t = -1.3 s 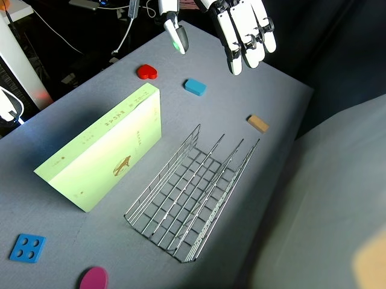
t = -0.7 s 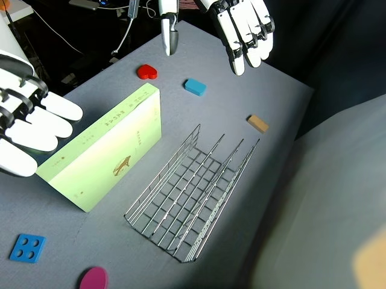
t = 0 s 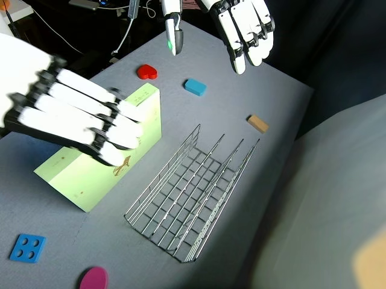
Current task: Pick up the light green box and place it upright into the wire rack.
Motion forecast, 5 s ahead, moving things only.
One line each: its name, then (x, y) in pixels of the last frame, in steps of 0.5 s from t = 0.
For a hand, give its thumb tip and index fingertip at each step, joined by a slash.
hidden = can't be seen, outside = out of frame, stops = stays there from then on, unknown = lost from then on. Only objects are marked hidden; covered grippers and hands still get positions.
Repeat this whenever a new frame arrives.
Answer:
light green box: (106, 146) (106, 146) (106, 146) (106, 146) (106, 146) (109, 141) (112, 135) (116, 129) (138, 135) (159, 139) (165, 137)
left robot hand: (63, 99)/(143, 116) (72, 108)/(150, 123) (80, 116)/(157, 129) (88, 120)/(151, 130) (97, 123)/(142, 130) (99, 118)/(141, 120) (99, 111)/(143, 108) (99, 104)/(144, 96) (123, 110)/(170, 105) (145, 115)/(193, 112) (151, 113)/(199, 109)
right robot hand: (176, 55)/(240, 73) (173, 54)/(239, 73) (169, 54)/(237, 73) (169, 54)/(237, 73) (171, 54)/(237, 73) (175, 52)/(239, 71) (179, 51)/(242, 70) (183, 49)/(245, 68) (187, 50)/(249, 66) (190, 50)/(252, 65) (190, 49)/(253, 64)

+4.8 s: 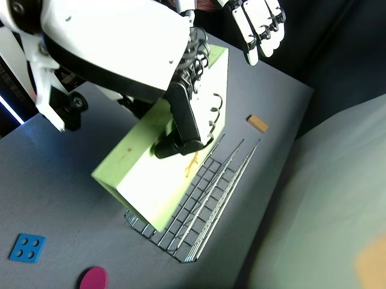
light green box: (166, 138) (163, 136) (158, 136) (156, 144) (162, 154) (165, 160) (168, 166) (170, 168) (171, 169) stops
left robot hand: (152, 114)/(200, 110) (149, 112)/(198, 107) (143, 113)/(193, 107) (142, 122)/(190, 118) (150, 135)/(193, 134) (155, 143)/(194, 143) (160, 151)/(194, 152) (160, 153)/(199, 156) (154, 152)/(208, 158) (139, 139)/(215, 152) (118, 111)/(200, 123)
right robot hand: (191, 49)/(253, 64) (190, 49)/(253, 64) (189, 50)/(252, 65) (188, 51)/(250, 66) (187, 51)/(249, 66) (187, 51)/(248, 67) (186, 51)/(248, 67) (185, 51)/(246, 67) (185, 51)/(246, 67) (184, 51)/(245, 67) (181, 49)/(243, 67)

